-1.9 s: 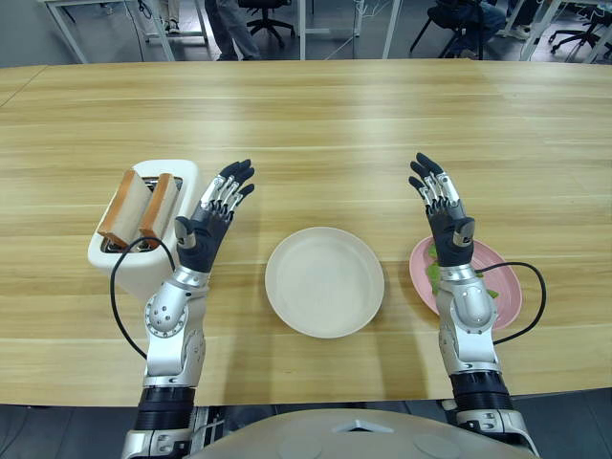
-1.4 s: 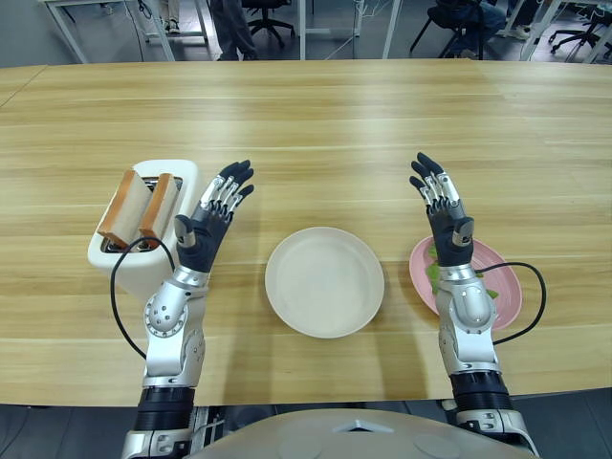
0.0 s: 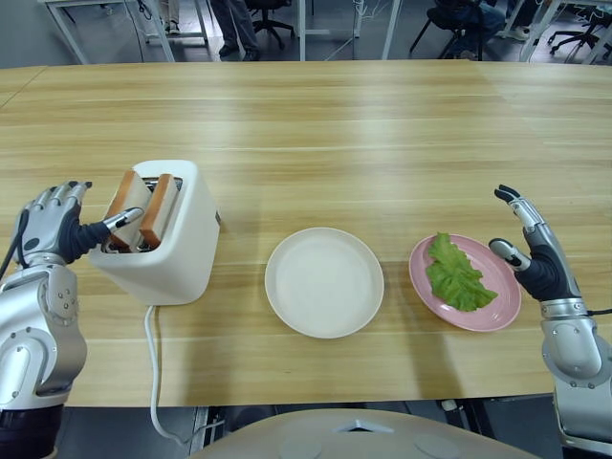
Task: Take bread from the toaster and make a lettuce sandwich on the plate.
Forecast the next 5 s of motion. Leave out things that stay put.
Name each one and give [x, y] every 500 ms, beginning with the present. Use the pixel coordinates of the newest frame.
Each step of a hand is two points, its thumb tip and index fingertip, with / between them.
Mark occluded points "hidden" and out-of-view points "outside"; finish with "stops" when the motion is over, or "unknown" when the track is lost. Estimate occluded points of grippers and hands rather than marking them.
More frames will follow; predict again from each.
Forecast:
slice of bread: [127, 210] [115, 213] [132, 208] [106, 152] [179, 145] [291, 204] [336, 274] [336, 283] stops
slice of bread: [160, 210] [142, 215] [164, 210] stops
green lettuce leaf: [458, 275] [458, 275] [466, 279] [462, 277] [463, 274] [463, 263] [444, 242] [392, 242] [352, 264] [332, 277] [320, 278]
left robot hand: [142, 210]/[91, 184] [115, 222]/[97, 204] [133, 209]/[116, 195] [84, 142]/[66, 127] [156, 125]/[142, 107] [283, 178]/[277, 161] [336, 249]/[333, 235] [341, 256]/[337, 224] [312, 220]/[296, 158] [243, 197]/[209, 133] [187, 207]/[139, 164]
right robot hand: [490, 243]/[495, 192] [485, 246]/[492, 193] [458, 273]/[471, 217] [466, 289]/[478, 244] [476, 291]/[479, 260] [482, 272]/[478, 252] [467, 241]/[463, 220] [415, 239]/[410, 217] [376, 259]/[368, 236] [354, 272]/[344, 239] [337, 276]/[329, 229]

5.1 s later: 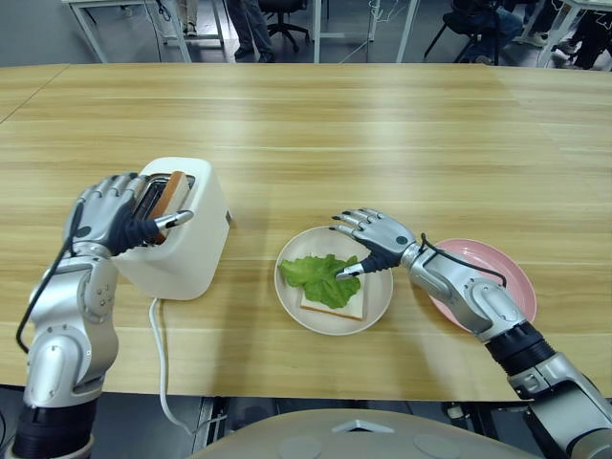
slice of bread: [334, 286] [334, 286] [338, 287] [338, 287] [338, 287] [338, 287] [339, 288] [343, 294] stops
slice of bread: [167, 208] [164, 207] [173, 193] [203, 136] [296, 216] [337, 263] [340, 271] [341, 275] stops
green lettuce leaf: [320, 278] [320, 278] [324, 279] [324, 279] [324, 279] [324, 279] [326, 281] [329, 285] stops
beige plate: [333, 280] [333, 280] [336, 280] [336, 280] [336, 280] [337, 281] [339, 282] [343, 286] stops
left robot hand: [192, 214]/[146, 179] [185, 208]/[156, 184] [179, 185]/[158, 169] [198, 128]/[177, 106] [295, 200]/[290, 178] [341, 242]/[343, 225] [343, 251]/[344, 235] [347, 243]/[353, 213] [337, 256]/[347, 222] [302, 308]/[311, 291] [268, 360]/[275, 360]
right robot hand: [337, 275]/[330, 228] [338, 259]/[333, 197] [351, 252]/[348, 188] [379, 260]/[372, 180] [474, 334]/[367, 252] [431, 319]/[324, 271] [376, 286]/[322, 271] [353, 280]/[329, 277] [351, 298]/[340, 300] [371, 343]/[362, 345] [390, 387]/[383, 389]

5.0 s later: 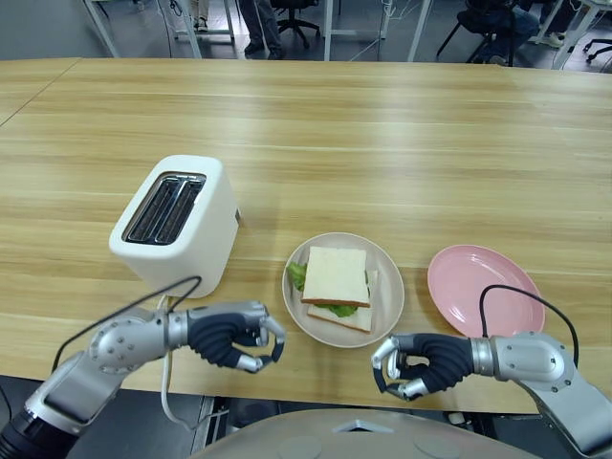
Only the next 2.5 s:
slice of bread: [343, 298] [340, 298] [325, 269] [331, 243] [338, 218] [341, 203]
slice of bread: [337, 276] [333, 277] [318, 251] [325, 226] [332, 201] [337, 186]
green lettuce leaf: [329, 289] [326, 289] [313, 262] [321, 236] [329, 209] [334, 193]
beige plate: [343, 290] [339, 290] [324, 263] [331, 238] [338, 212] [342, 197]
left robot hand: [268, 360]/[275, 360] [274, 350]/[281, 344] [294, 339]/[299, 333] [306, 312]/[311, 303] [318, 286]/[324, 273] [325, 271]/[331, 255]
right robot hand: [390, 387]/[383, 389] [380, 384]/[372, 382] [355, 340]/[348, 337] [348, 315]/[341, 311] [342, 290]/[335, 285] [338, 274]/[331, 270]

